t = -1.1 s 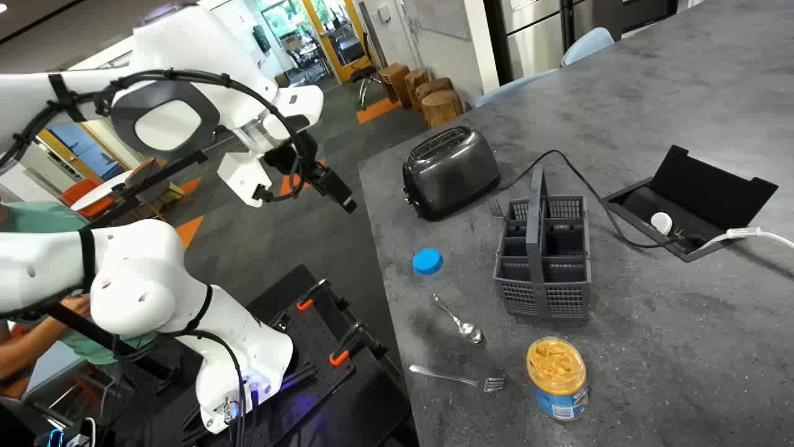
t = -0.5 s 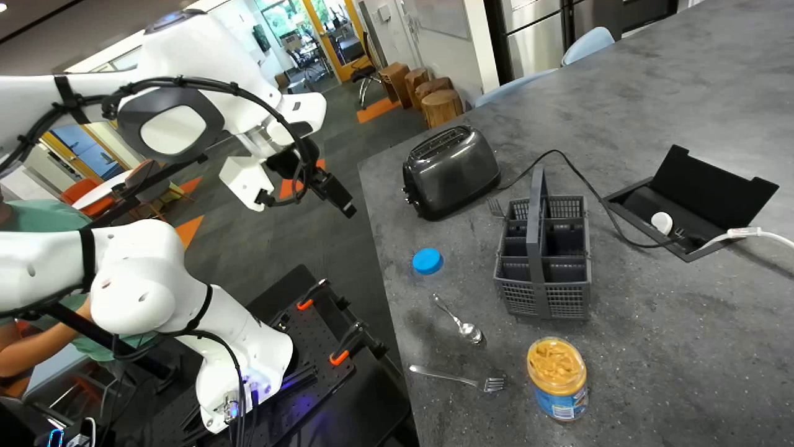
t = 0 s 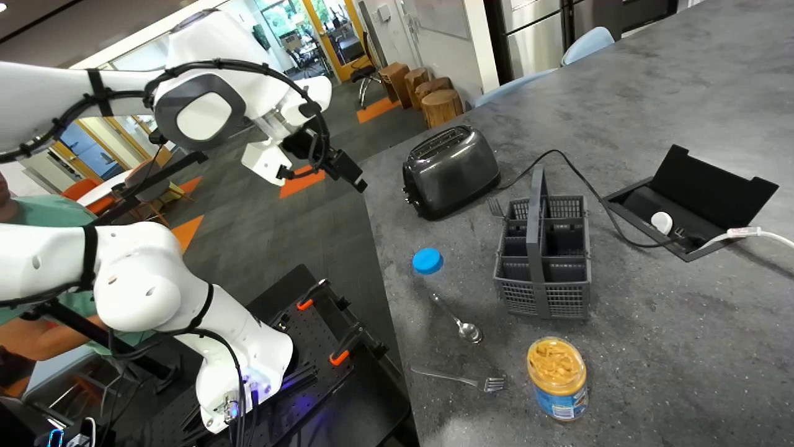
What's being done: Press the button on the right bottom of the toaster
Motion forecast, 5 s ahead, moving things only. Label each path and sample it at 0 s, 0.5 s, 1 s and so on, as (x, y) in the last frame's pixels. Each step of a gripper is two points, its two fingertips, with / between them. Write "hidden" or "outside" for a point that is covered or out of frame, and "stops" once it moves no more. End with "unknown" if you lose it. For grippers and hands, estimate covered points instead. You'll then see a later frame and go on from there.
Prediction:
gripper: (364, 188)/(341, 178) (382, 202)/(362, 193) (394, 212)/(374, 202) (393, 210)/(375, 204) (392, 208)/(387, 206) (398, 208)/(398, 208) (410, 210)/(410, 210) stops

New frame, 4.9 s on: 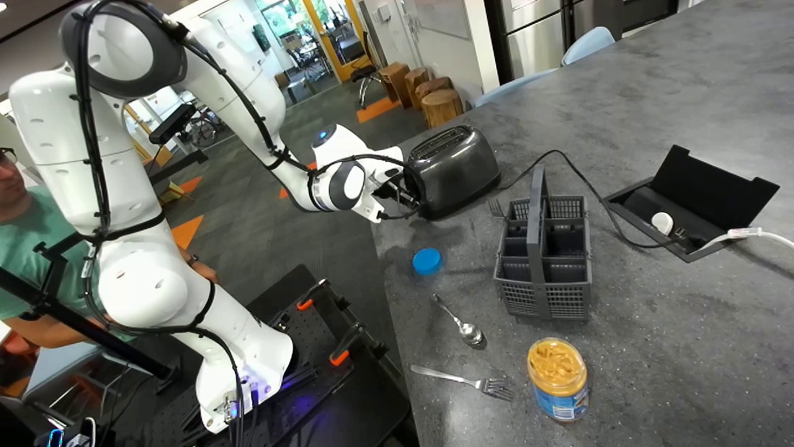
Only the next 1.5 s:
gripper: (416, 208)/(415, 207) (412, 204)/(412, 204) (404, 186)/(404, 186) (399, 160)/(399, 160)

